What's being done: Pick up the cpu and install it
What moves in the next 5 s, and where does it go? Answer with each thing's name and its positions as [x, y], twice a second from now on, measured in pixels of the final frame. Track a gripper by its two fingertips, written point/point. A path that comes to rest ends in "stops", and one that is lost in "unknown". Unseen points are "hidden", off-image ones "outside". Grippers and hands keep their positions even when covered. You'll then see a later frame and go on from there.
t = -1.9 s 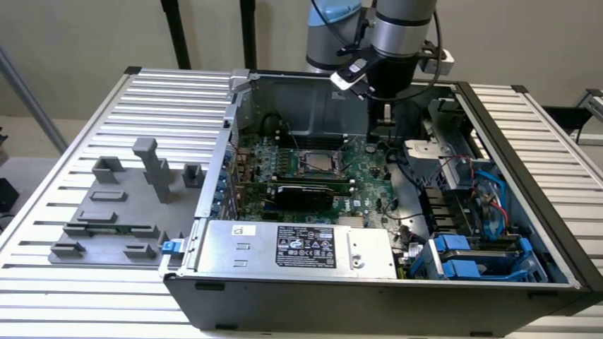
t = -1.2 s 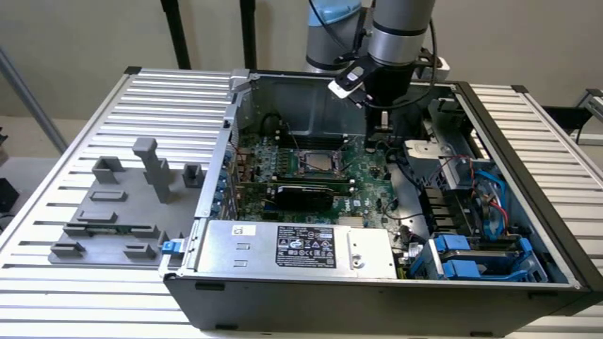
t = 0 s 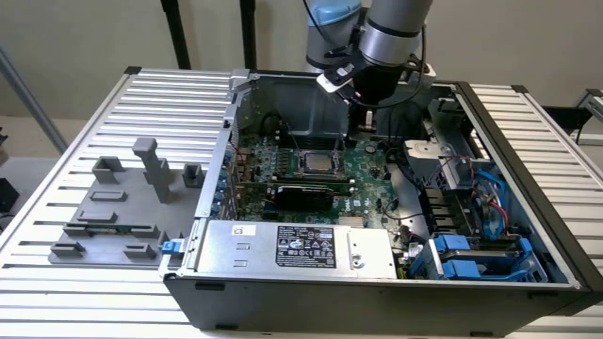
metal CPU socket locking lever: [334, 154] [333, 154] [326, 160] [318, 169] stops
gripper: [350, 146]/[350, 146] [343, 146]/[343, 146] [336, 146]/[336, 146] [329, 147]/[329, 147] [321, 148]/[321, 148] [312, 149]/[312, 149] [303, 152]/[303, 152] [301, 155]/[301, 155] [301, 158]/[301, 158] [301, 161]/[301, 161] [300, 164]/[300, 164]

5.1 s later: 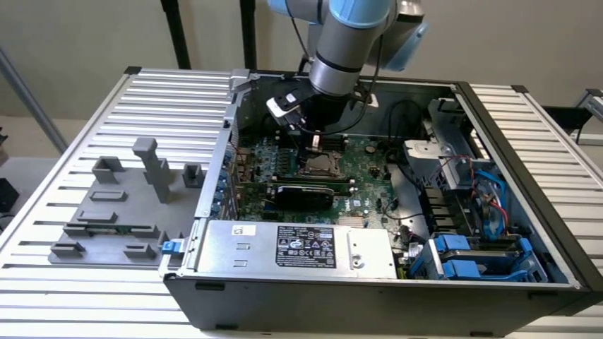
gripper: [300, 164]/[300, 164] [300, 160]/[300, 160] [294, 159]/[294, 158] [289, 158]/[289, 158] [289, 158]/[289, 158] [289, 158]/[289, 158] [289, 158]/[289, 158] [286, 153]/[286, 152] [284, 149]/[285, 149] stops

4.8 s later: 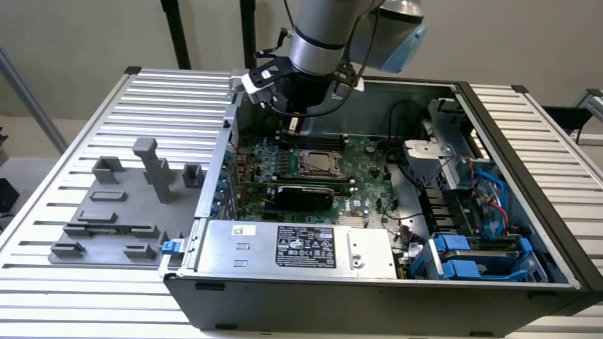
metal CPU socket locking lever: [293, 137] [293, 137] [293, 137] [293, 137] [293, 137] [293, 137] [293, 137] [293, 137] [295, 137] [299, 137] [305, 138]
gripper: [284, 148]/[284, 148] [281, 146]/[281, 146] [276, 141]/[276, 140] [276, 137]/[276, 137] [277, 136]/[277, 136] [277, 135]/[277, 134] [277, 131]/[277, 131] [278, 130]/[279, 130] [282, 130]/[282, 130] [289, 130]/[289, 130] [296, 129]/[296, 129]

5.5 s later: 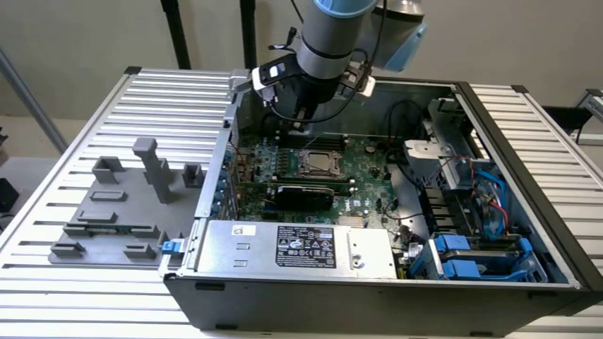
gripper: [300, 130]/[300, 130] [300, 133]/[300, 133] [301, 137]/[301, 137] [301, 139]/[301, 139] [301, 141]/[301, 141] [301, 143]/[301, 142] [301, 144]/[302, 144] [303, 145]/[303, 145] [306, 145]/[306, 145] stops

